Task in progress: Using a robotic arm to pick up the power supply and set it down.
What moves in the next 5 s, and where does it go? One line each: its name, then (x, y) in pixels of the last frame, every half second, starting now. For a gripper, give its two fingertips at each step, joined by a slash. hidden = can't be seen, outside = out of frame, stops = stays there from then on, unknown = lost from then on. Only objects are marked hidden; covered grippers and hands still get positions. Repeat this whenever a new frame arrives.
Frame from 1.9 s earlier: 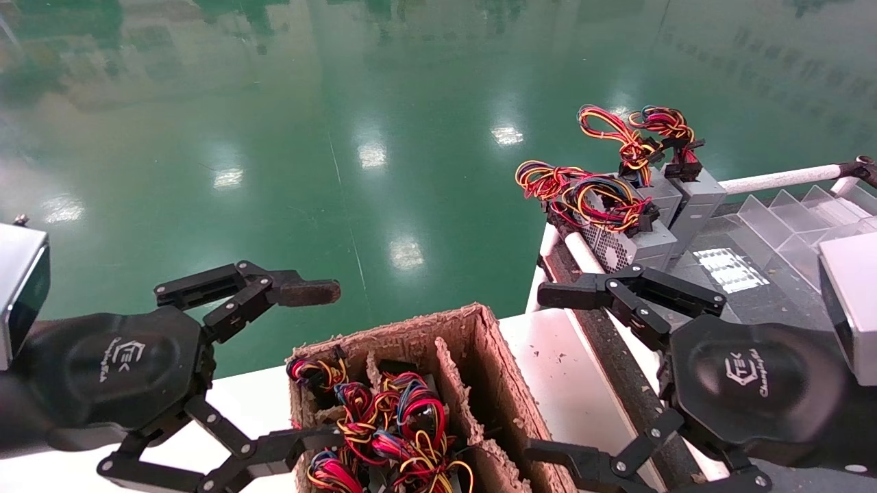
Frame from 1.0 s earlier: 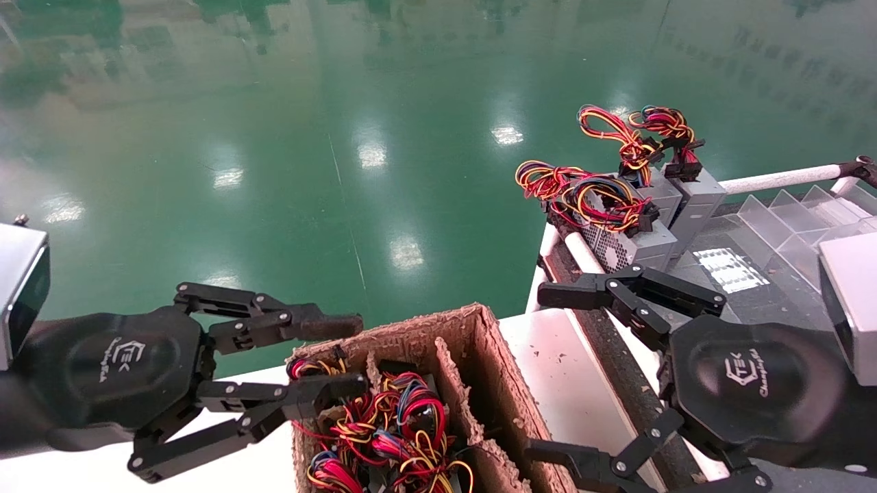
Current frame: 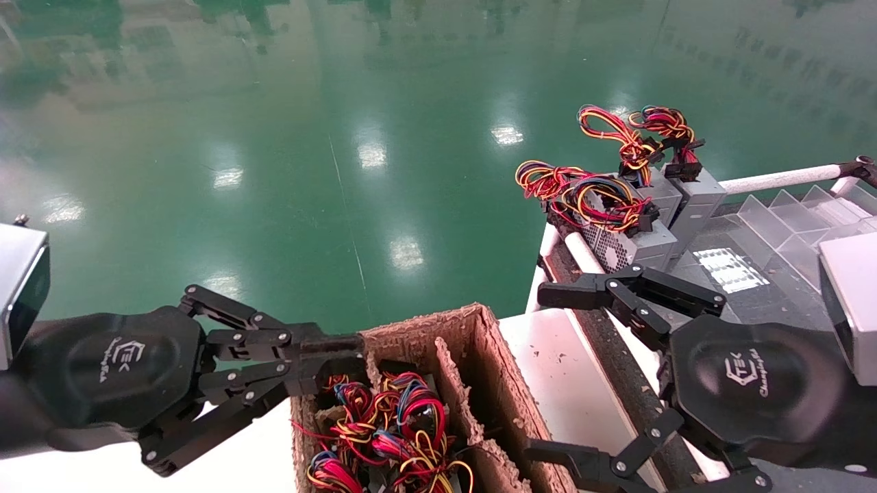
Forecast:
grey power supply with colored cables: (428, 474) (428, 474) (428, 474) (428, 474) (428, 476) (425, 479) (423, 477) (438, 461) (486, 376) (578, 274) (707, 264)
robot's left gripper: (365, 360)/(364, 350) (362, 378)/(362, 334) (350, 413)/(351, 307) (336, 438)/(340, 292) stops
robot's right gripper: (530, 446)/(538, 324) (521, 480)/(528, 365) outside/(469, 467) outside/(437, 472) outside/(422, 480) outside outside (423, 447)/(424, 442) (488, 291)/(489, 287) (615, 164)/(616, 160) (765, 143)/(767, 141)

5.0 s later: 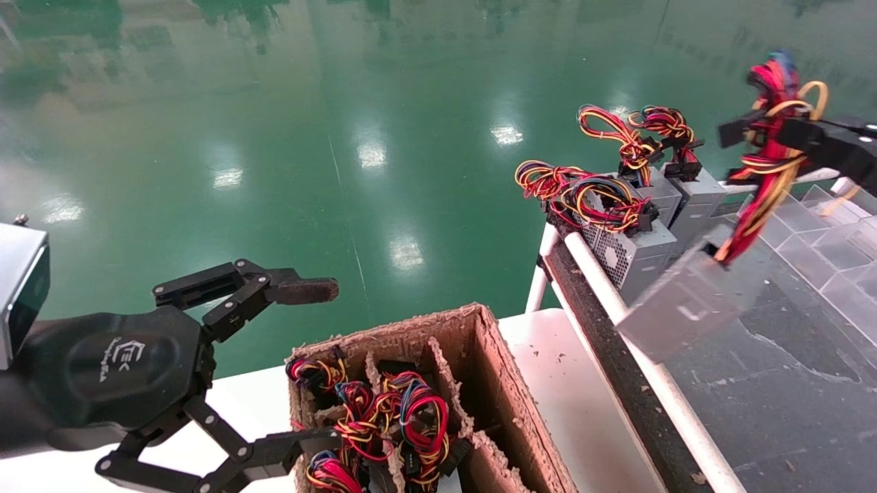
grey power supply with colored cables: (707, 264) (776, 260) (753, 265) (733, 267) (716, 262) (698, 257) (685, 252) (678, 244) (671, 236) stops
robot's right gripper: (765, 143)/(767, 141) (805, 163)/(808, 161) (788, 171)/(791, 169) (777, 185)/(780, 183) (740, 181)/(743, 179) (699, 159)/(702, 157) (684, 139)/(686, 137) (665, 133)/(667, 131) (657, 135)/(660, 132) (665, 124)/(675, 117) (658, 120)/(684, 99)

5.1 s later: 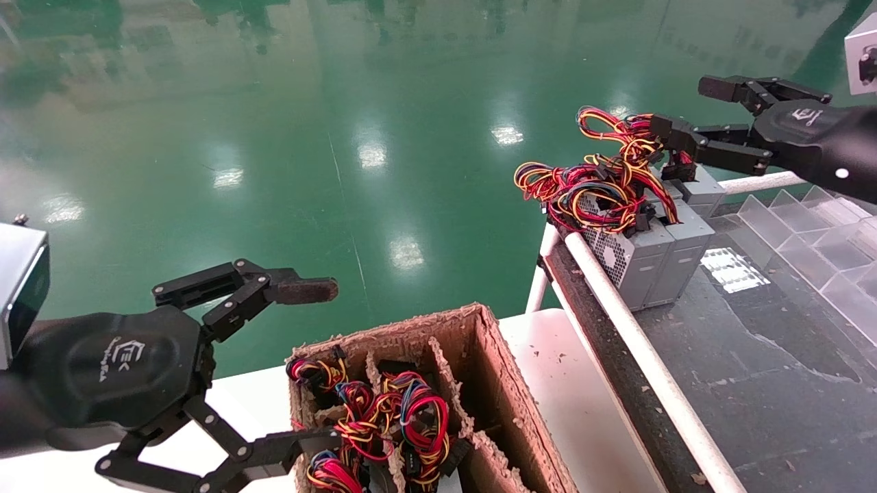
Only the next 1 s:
robot's right gripper: (653, 125)/(683, 100) (624, 164)/(658, 121) (583, 240)/(611, 176)

